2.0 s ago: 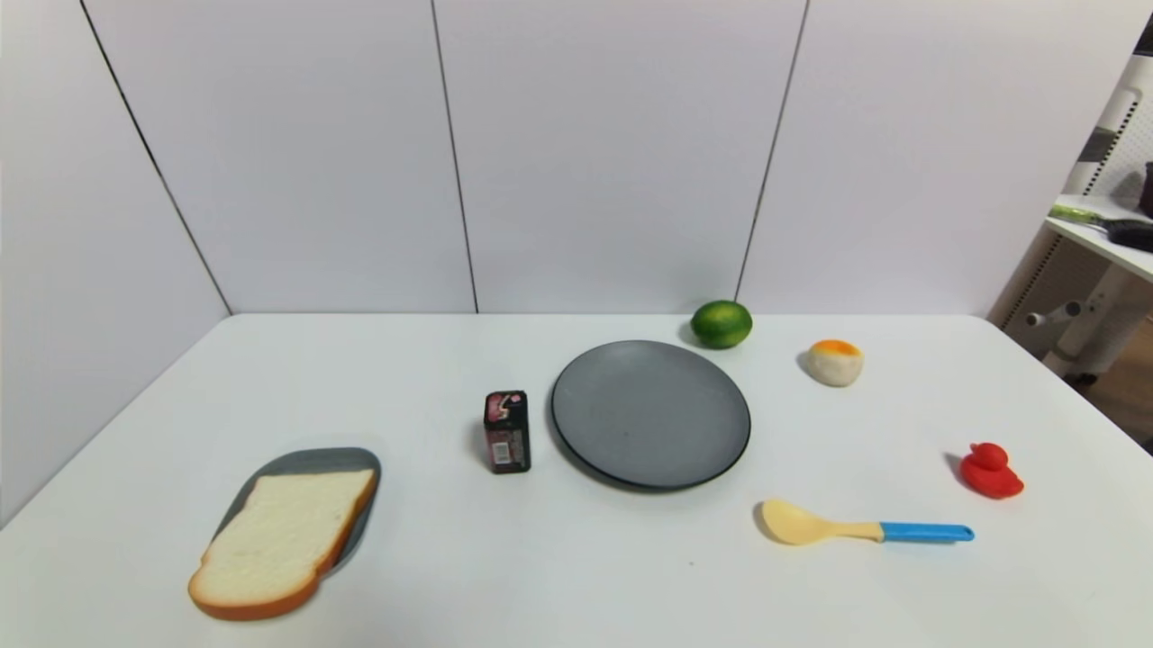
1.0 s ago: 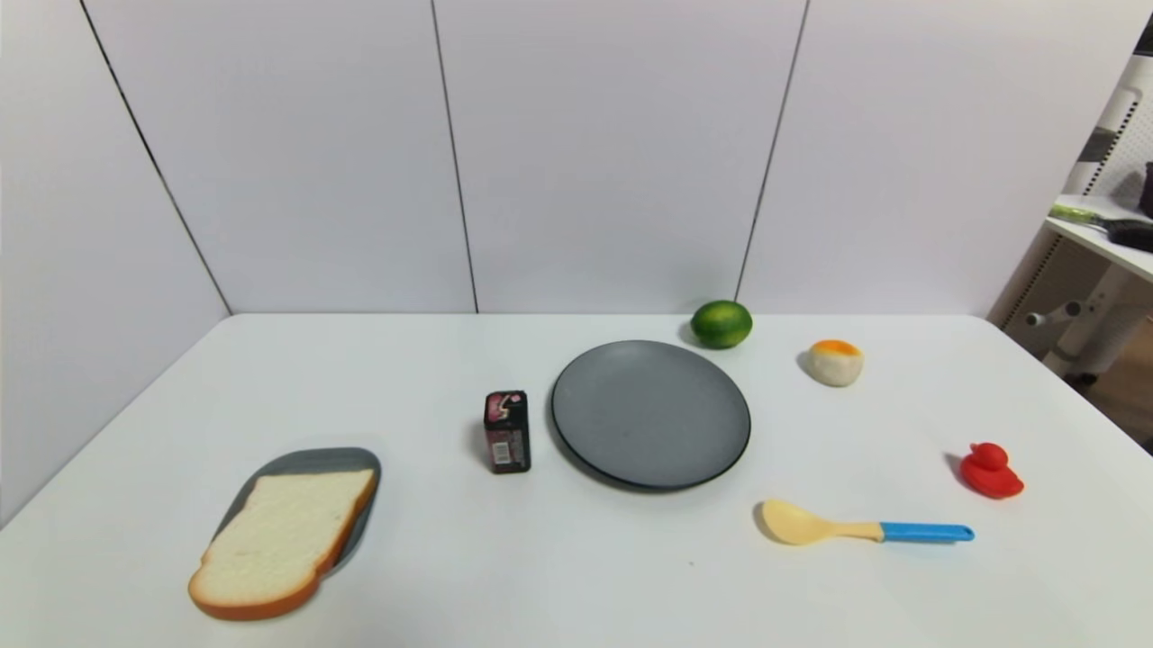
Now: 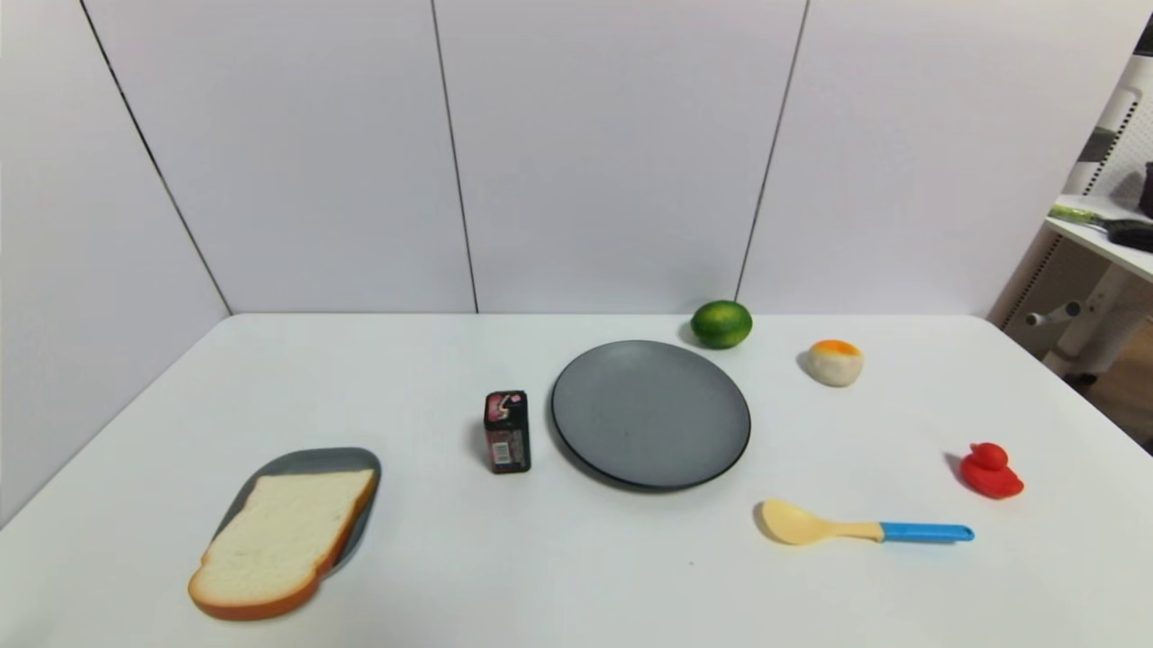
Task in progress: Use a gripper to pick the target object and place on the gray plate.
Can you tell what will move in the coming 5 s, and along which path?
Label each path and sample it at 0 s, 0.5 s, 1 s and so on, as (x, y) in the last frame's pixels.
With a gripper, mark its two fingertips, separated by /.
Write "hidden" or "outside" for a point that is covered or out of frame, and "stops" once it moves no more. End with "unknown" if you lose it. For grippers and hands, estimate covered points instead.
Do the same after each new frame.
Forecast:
slice of bread: (285, 544) (285, 544) (285, 544) (285, 544) (285, 544) (289, 531) (294, 517) (299, 500) (302, 481) (309, 413) (315, 337)
blue-gray square dish: (295, 515) (295, 515) (295, 515) (295, 515) (295, 515) (299, 509) (304, 502) (309, 493) (314, 480) stops
black robot gripper: outside (124, 511)/(101, 646) (155, 506)/(135, 643) (201, 498)/(186, 635) (248, 491)/(236, 627) (259, 471)/(250, 607) (265, 450)/(257, 584) (269, 450)/(263, 552) (272, 472)/(268, 510) (273, 412)/(270, 440) (275, 338)/(272, 365)

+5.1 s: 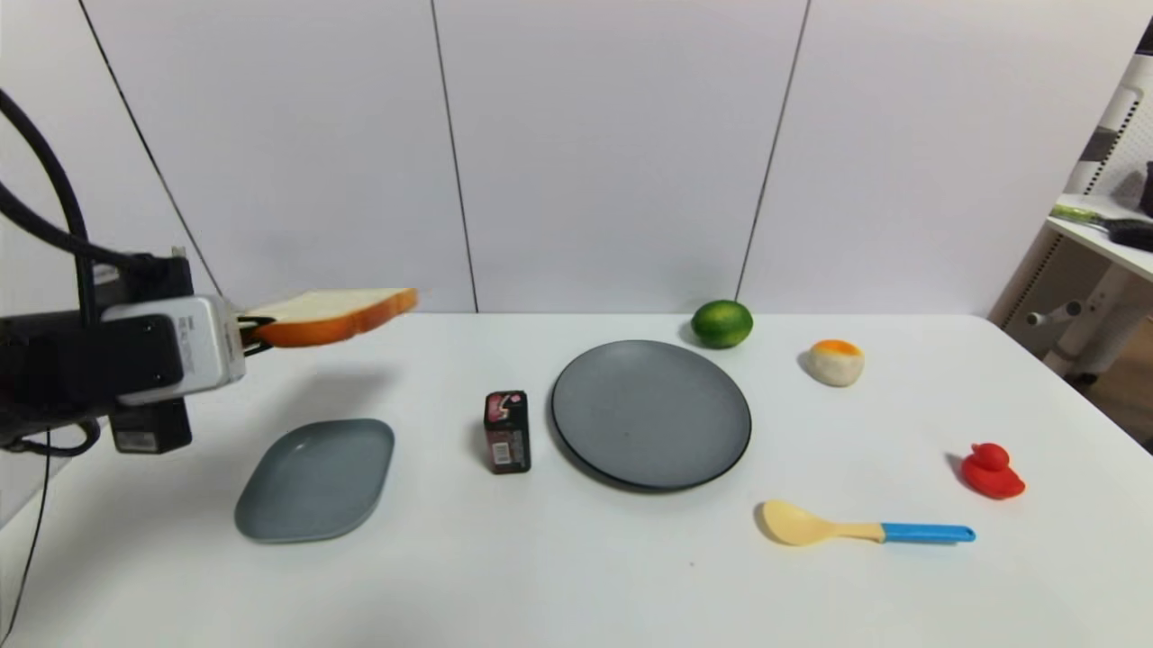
slice of bread: (317, 317) (475, 324) (582, 335) (613, 353) (644, 372) (661, 389) (659, 404) (656, 419) stops
black robot gripper: (276, 319)/(272, 346) (449, 319)/(442, 344) (566, 326)/(557, 351) (598, 345)/(589, 370) (630, 364)/(621, 389) (652, 371)/(638, 410) (660, 360)/(637, 429) (607, 330)/(586, 430) (415, 325)/(435, 450) (131, 435)/(215, 560) (112, 592)/(189, 646)

